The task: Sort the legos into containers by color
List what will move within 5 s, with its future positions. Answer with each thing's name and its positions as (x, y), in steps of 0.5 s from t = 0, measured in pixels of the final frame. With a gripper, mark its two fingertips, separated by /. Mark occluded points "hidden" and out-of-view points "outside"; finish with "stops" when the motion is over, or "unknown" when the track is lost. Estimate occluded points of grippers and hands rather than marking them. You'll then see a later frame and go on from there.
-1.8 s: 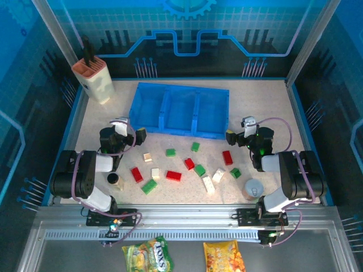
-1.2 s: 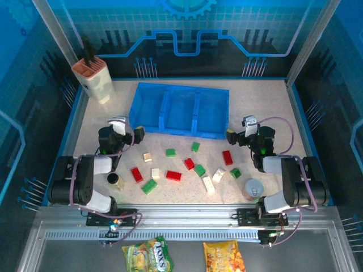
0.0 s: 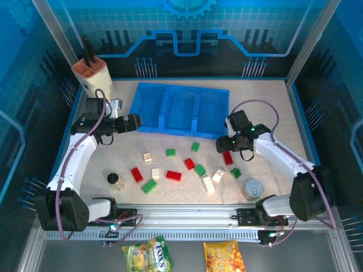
long red lego brick: (227, 158) (227, 158) (227, 158) (227, 158) (226, 153) (227, 142) (228, 131) (216, 116) (209, 112) (211, 113) (212, 114)
robot's right gripper: (220, 147)/(235, 145) (222, 156)/(234, 154) (223, 159)/(232, 158) (225, 161)/(232, 160) (223, 155)/(228, 154) (224, 143)/(229, 143) (226, 133)/(231, 133) (213, 117)/(218, 117) (207, 114)/(212, 114) (208, 117)/(213, 117) (209, 117)/(215, 117)

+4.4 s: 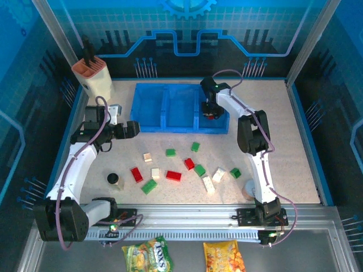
small white lego brick: (147, 158) (147, 158) (147, 158) (147, 158) (147, 158) (147, 158) (148, 157) (148, 156) (148, 150) (147, 126) (148, 119)
robot's left gripper: (118, 128)/(137, 127) (118, 128)/(137, 127) (118, 128)/(137, 127) (118, 130)/(136, 128) (127, 140)/(143, 137) (139, 152)/(152, 148) (144, 158)/(152, 156) (145, 159)/(151, 157) (146, 151)/(152, 149) (144, 126)/(150, 126) (148, 116)/(154, 117)
robot's right gripper: (208, 116)/(213, 116) (209, 117)/(214, 117) (208, 115)/(216, 115) (211, 110)/(219, 110) (214, 125)/(222, 125) (216, 130)/(225, 130) (217, 130)/(225, 130) (217, 131)/(225, 130) (217, 130)/(225, 130) (220, 133)/(228, 132) (221, 135)/(230, 134)

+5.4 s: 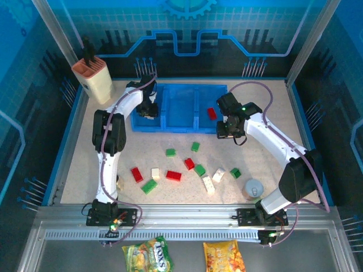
robot's left gripper: (148, 116)/(154, 117) (148, 115)/(155, 116) (148, 114)/(155, 115) (145, 113)/(153, 114) (140, 117)/(148, 118) (129, 126)/(139, 126) (128, 132)/(138, 132) stops
robot's right gripper: (221, 135)/(230, 134) (221, 137)/(230, 136) (220, 137)/(229, 136) (217, 138)/(226, 137) (209, 142)/(218, 140) (199, 154)/(208, 151) (195, 168)/(204, 163) (197, 173)/(205, 168) (199, 173)/(205, 169) (199, 170)/(205, 167) (187, 151)/(194, 150)

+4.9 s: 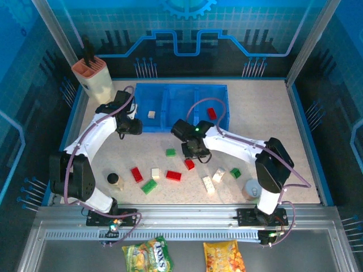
robot's left gripper: (129, 130)/(138, 130) (129, 130)/(138, 131) (130, 130)/(139, 130) (131, 130)/(140, 131) (131, 130)/(140, 130) (131, 130)/(140, 130) (131, 130)/(140, 130) (131, 130)/(140, 131) (130, 133)/(140, 133) (129, 141)/(138, 140) (130, 139)/(139, 139)
robot's right gripper: (191, 156)/(198, 155) (176, 133)/(182, 133) (178, 116)/(184, 117) (178, 115)/(184, 115) (177, 116)/(184, 116) (177, 115)/(184, 115) (176, 114)/(184, 115) (177, 108)/(186, 108) (185, 120)/(194, 120) (183, 144)/(192, 141) (183, 159)/(193, 155)

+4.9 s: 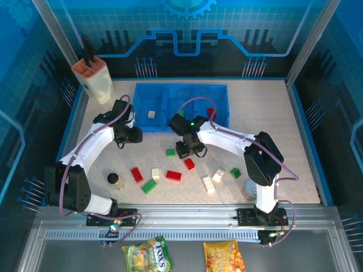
small red lego brick: (189, 164) (189, 164) (190, 162) (191, 161) (197, 154) (207, 135) (207, 118) (206, 114) stops
robot's right gripper: (183, 155)/(193, 152) (186, 168)/(195, 164) (187, 168)/(194, 165) (189, 167)/(195, 165) (195, 157)/(202, 155) (206, 136)/(213, 135) (205, 118)/(210, 118) (203, 114)/(208, 114) (202, 115)/(209, 115) (203, 112)/(210, 112) (207, 113)/(215, 113)

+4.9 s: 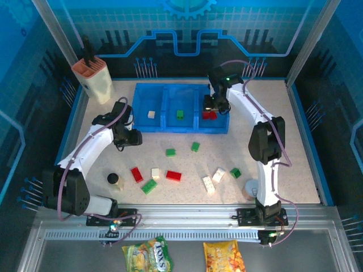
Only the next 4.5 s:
long red lego brick: (137, 175) (137, 175) (137, 175) (137, 175) (141, 172) (152, 157) (175, 144) (201, 131) (213, 124) (216, 122)
robot's left gripper: (129, 143)/(138, 142) (132, 162)/(141, 160) (131, 177)/(141, 173) (134, 178)/(143, 175) (136, 177)/(143, 174) (145, 160)/(152, 158) (172, 144)/(179, 144) (200, 133)/(206, 133) (212, 123)/(218, 123) (212, 122)/(218, 122)
robot's right gripper: (206, 111)/(214, 111) (211, 120)/(219, 120) (211, 122)/(219, 122) (212, 122)/(219, 122) (211, 122)/(218, 122) (216, 124)/(223, 124) (233, 130)/(241, 131) (240, 133)/(248, 134) (243, 133)/(251, 135) (245, 134)/(253, 135)

